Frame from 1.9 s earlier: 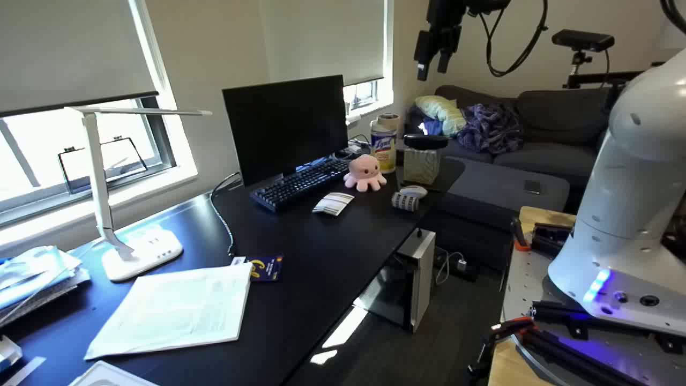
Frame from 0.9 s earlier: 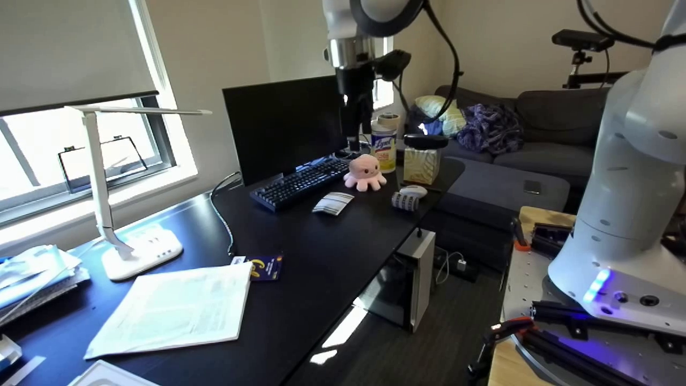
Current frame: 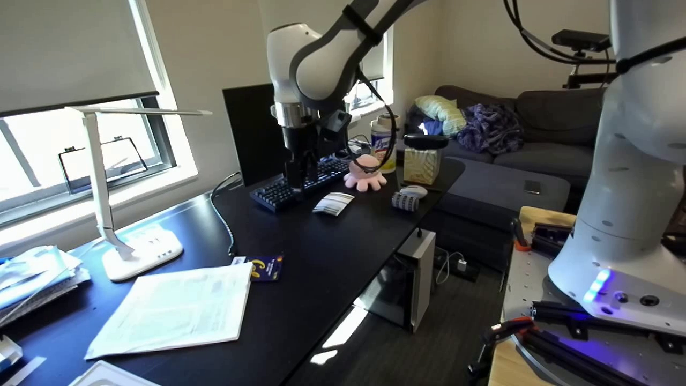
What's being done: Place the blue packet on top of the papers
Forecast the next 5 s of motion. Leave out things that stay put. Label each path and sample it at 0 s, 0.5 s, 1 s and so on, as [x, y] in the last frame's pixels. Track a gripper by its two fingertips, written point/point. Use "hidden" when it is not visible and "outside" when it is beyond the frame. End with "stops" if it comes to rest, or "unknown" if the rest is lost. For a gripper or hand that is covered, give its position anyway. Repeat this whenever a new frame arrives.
blue Cal packet: [256, 268] [256, 268] [256, 268] [256, 268] [256, 268] [256, 269] [253, 272] [250, 276] [246, 279] stops
gripper: [314, 181]/[302, 199] [297, 220]/[290, 236] [276, 237]/[272, 252] [272, 250]/[267, 263] [272, 251]/[267, 263] [272, 258]/[265, 268] [270, 265]/[265, 271] [264, 266]/[264, 267] [263, 267]/[262, 268] [264, 262]/[256, 269] [269, 255]/[252, 273]

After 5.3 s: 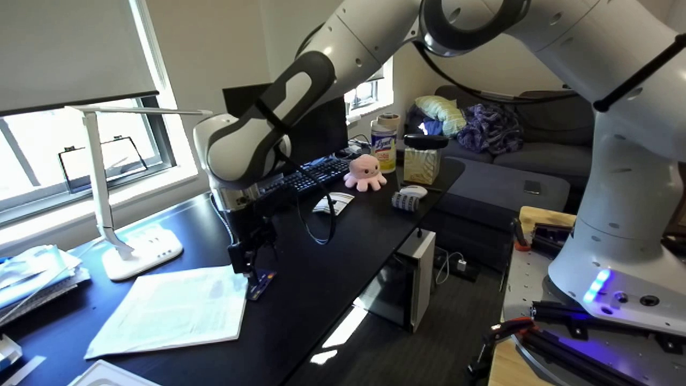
blue Cal packet: [245, 280] [245, 280] [245, 280] [243, 279] [248, 275] [265, 266] [271, 265] [277, 264] stops
gripper: [274, 261]/[256, 283] [282, 258]/[261, 281] [287, 258]/[264, 281] [286, 261]/[262, 283] [293, 254]/[268, 274] [312, 251]/[287, 268] [331, 243]/[304, 256] [313, 235]/[290, 253] [294, 224]/[278, 245] [279, 228]/[268, 250] [280, 234]/[273, 259]

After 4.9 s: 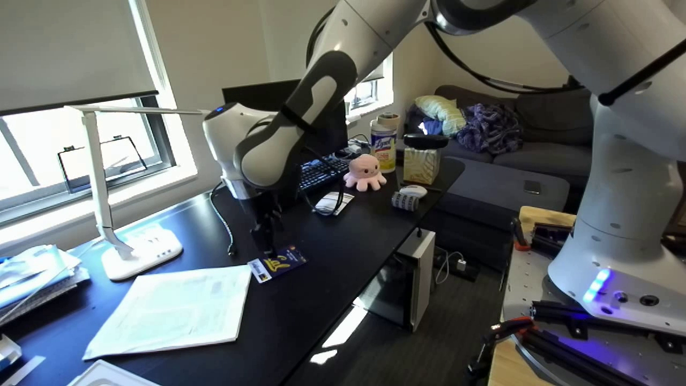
blue Cal packet: [277, 264] [277, 264] [277, 264] [277, 263] [280, 261] [283, 256] [284, 255] [280, 258] [262, 276] [254, 296] [268, 314]
thin stack of white papers: [176, 312] [173, 313] [162, 315] stops
gripper: [281, 231]/[275, 254] [267, 258]/[251, 285] [264, 255]/[241, 281] [278, 255]/[252, 281] [291, 251]/[266, 277] [292, 261]/[277, 276] [288, 269]/[286, 271] [283, 271]/[282, 273] [265, 289]/[264, 290] [263, 310]/[262, 312] [289, 326]/[289, 328]

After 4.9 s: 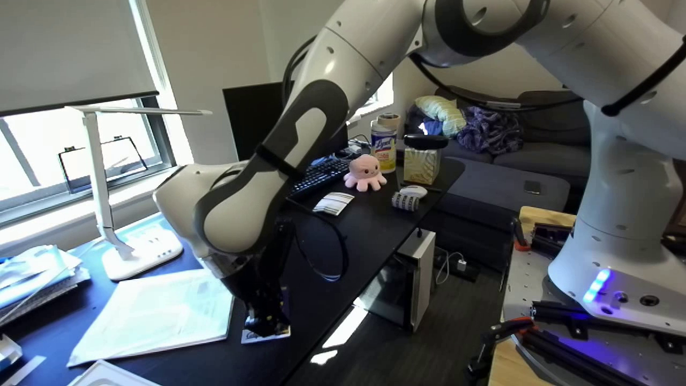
blue Cal packet: [265, 314] [291, 315] [303, 316] [294, 320] [272, 332] [240, 335] [240, 335] [240, 334] [237, 331] [231, 325] [216, 326]
gripper: [286, 325]/[285, 327] [319, 307]/[318, 308] [326, 295]/[326, 297] [323, 308]/[322, 310] [302, 325]/[301, 326] [267, 322]/[257, 337] [248, 315]/[229, 345] [263, 300]/[253, 332] [257, 294]/[246, 327] [258, 288]/[240, 320] [244, 290]/[222, 322]

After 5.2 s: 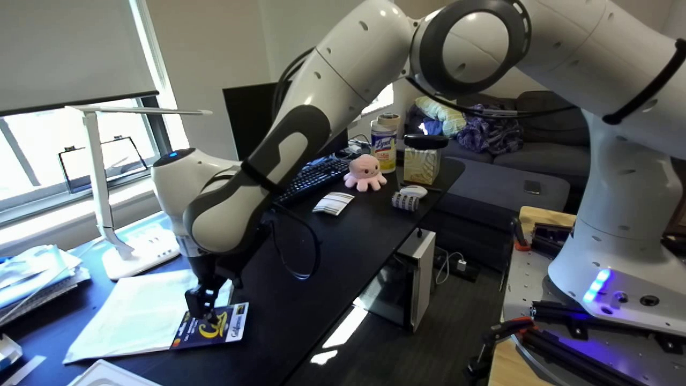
blue Cal packet: [210, 326] [210, 326] [210, 326] [210, 326] [209, 326] [207, 324] [202, 318] [199, 315] [197, 315] [197, 315] [204, 313]
gripper: [239, 288]/[215, 319] [230, 282]/[203, 312] [231, 303]/[207, 339] [225, 311]/[208, 349] [232, 309]/[221, 344] [229, 308]/[221, 341] [223, 303]/[211, 336] [214, 297]/[196, 331] [213, 294]/[193, 327] [217, 276]/[193, 306] [249, 274]/[225, 304]

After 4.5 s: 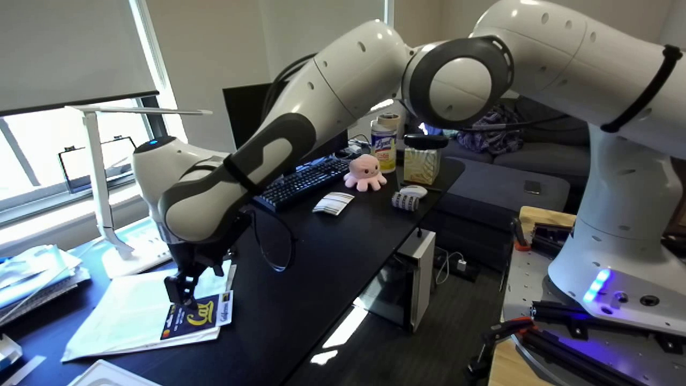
gripper: [219, 276]/[194, 306] [251, 274]/[227, 304] [268, 270]/[247, 300] [272, 273]/[252, 303] [278, 272]/[260, 303] [272, 272]/[254, 302] [274, 272]/[256, 302] [272, 273]/[255, 303] [263, 276]/[245, 306] [251, 281]/[231, 310] [244, 281]/[223, 310]

